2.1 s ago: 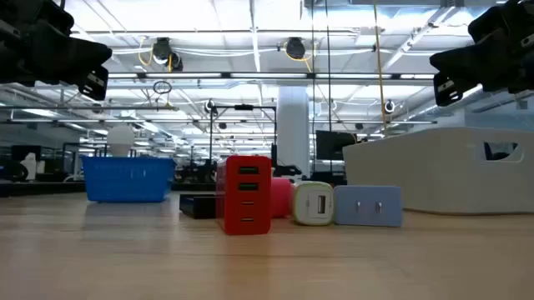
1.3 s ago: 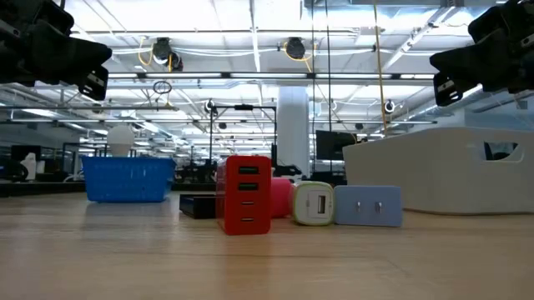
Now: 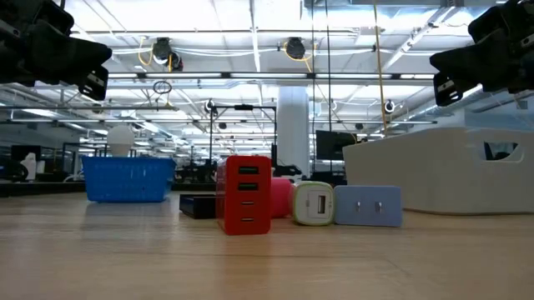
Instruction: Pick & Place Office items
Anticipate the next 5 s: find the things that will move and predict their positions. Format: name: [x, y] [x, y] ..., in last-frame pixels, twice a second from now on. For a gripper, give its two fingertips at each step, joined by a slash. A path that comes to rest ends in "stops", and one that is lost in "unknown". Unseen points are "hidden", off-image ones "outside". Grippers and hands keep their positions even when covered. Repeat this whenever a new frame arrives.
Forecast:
robot's left gripper: [109, 52]/[105, 49] [109, 52]/[105, 49] [109, 52]/[106, 49] [112, 3]/[109, 0] [129, 34]/[128, 31] [158, 33]/[158, 32] [194, 68]/[194, 67] [213, 93]/[213, 92] [223, 87]/[224, 85] [223, 91]/[223, 90] [223, 86]/[224, 85]
robot's right gripper: [427, 88]/[427, 88] [427, 88]/[427, 88] [427, 88]/[427, 88] [426, 77]/[426, 77] [424, 63]/[424, 63] [401, 59]/[401, 59] [381, 78]/[381, 78] [369, 86]/[369, 86] [363, 93]/[363, 93] [343, 89]/[342, 91] [331, 110]/[330, 113]

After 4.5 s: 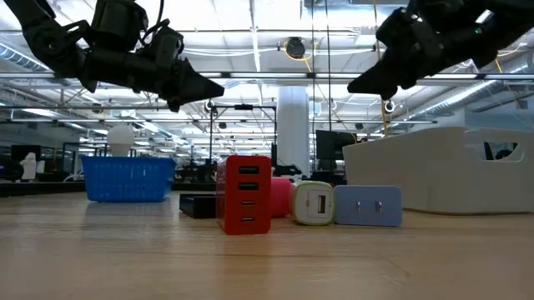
robot's right gripper: [343, 89]/[342, 91] [331, 110]/[330, 113] [304, 121]/[301, 121] [288, 155]/[281, 145] [300, 168]/[283, 160] [303, 183]/[284, 177] [310, 186]/[289, 183] [300, 192]/[282, 188] [294, 191]/[282, 189] [288, 181]/[284, 180] [271, 139]/[274, 143]

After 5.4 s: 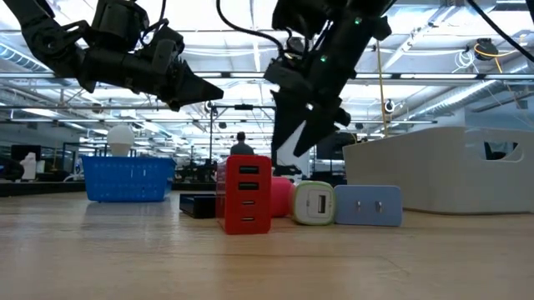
small red box: hidden hidden hidden hidden hidden hidden hidden hidden [313, 44] [367, 60] [434, 79]
white plastic bin: [446, 172] [455, 152] [474, 161] [494, 170] stops
robot's right gripper: [267, 149]/[288, 156] [268, 179]/[293, 184] [264, 167]/[290, 177] [282, 180]/[310, 187] [251, 160]/[274, 171] [265, 178]/[291, 186] [263, 205]/[286, 206] [266, 181]/[278, 182] [286, 63]/[293, 78] [361, 25]/[355, 44] [419, 69]/[412, 82]

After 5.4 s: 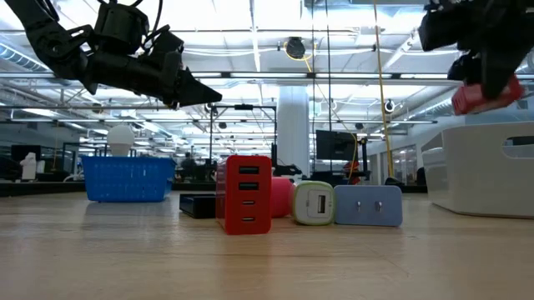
small red box: [487, 95] [501, 119] hidden hidden hidden hidden hidden hidden hidden hidden hidden
white plastic bin: [494, 170] [494, 170] [494, 170] [494, 170] [494, 170] [494, 170] [494, 170] [478, 171] [461, 172] [417, 171] [386, 172]
robot's right gripper: [472, 106]/[462, 117] [488, 136]/[475, 142] [490, 189]/[478, 187] [499, 192]/[483, 190] [440, 122]/[438, 138] [443, 85]/[434, 117] [489, 108]/[478, 134] [509, 157]/[497, 168] [499, 181]/[494, 181] [419, 178]/[419, 178] [393, 174]/[393, 174]

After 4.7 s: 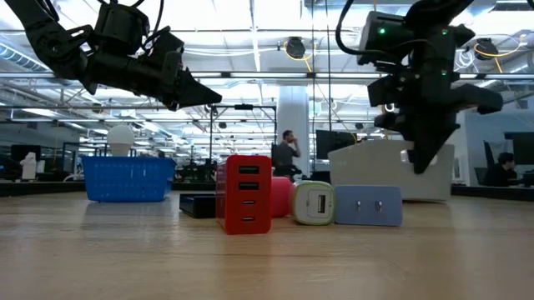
robot's left gripper: [220, 98]/[220, 98] [220, 99]/[220, 98] [220, 99]/[220, 98] [220, 99]/[220, 99] [220, 100]/[220, 99] [218, 107]/[218, 107] [217, 111]/[218, 109] [230, 84]/[230, 84] [221, 86]/[221, 84] [227, 136]/[234, 128] [204, 173]/[215, 164]
robot's right gripper: [402, 176]/[402, 176] [393, 174]/[389, 174] [399, 131]/[388, 133] [374, 69]/[366, 82] [386, 76]/[386, 76] [398, 73]/[398, 73] [387, 70]/[387, 70] [385, 70]/[385, 70] [386, 63]/[386, 63] stops

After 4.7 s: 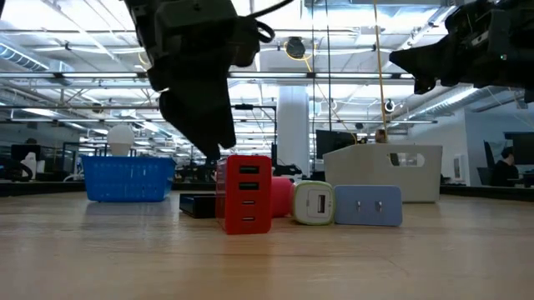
black charger: [201, 206] [201, 206] [201, 206] [203, 205] [199, 193] [194, 110] [177, 44] [136, 53] [123, 70] [129, 69] [133, 69]
robot's left gripper: [219, 156]/[231, 144] [205, 178]/[212, 174] [210, 192]/[220, 193] [204, 210]/[213, 219] [195, 206]/[196, 213] [208, 116]/[205, 113] [198, 35]/[182, 18] [146, 55]/[124, 35] [131, 95]/[115, 79] [139, 66]/[128, 43] [143, 99]/[150, 89]
robot's right gripper: [386, 62]/[386, 62] [386, 62]/[386, 62] [385, 66]/[385, 66] [384, 68]/[384, 68] [384, 71]/[384, 71] [384, 74]/[384, 74] [383, 84]/[383, 84] [380, 88]/[380, 88] [377, 97]/[377, 97] [376, 93]/[376, 93] [375, 89]/[375, 89]

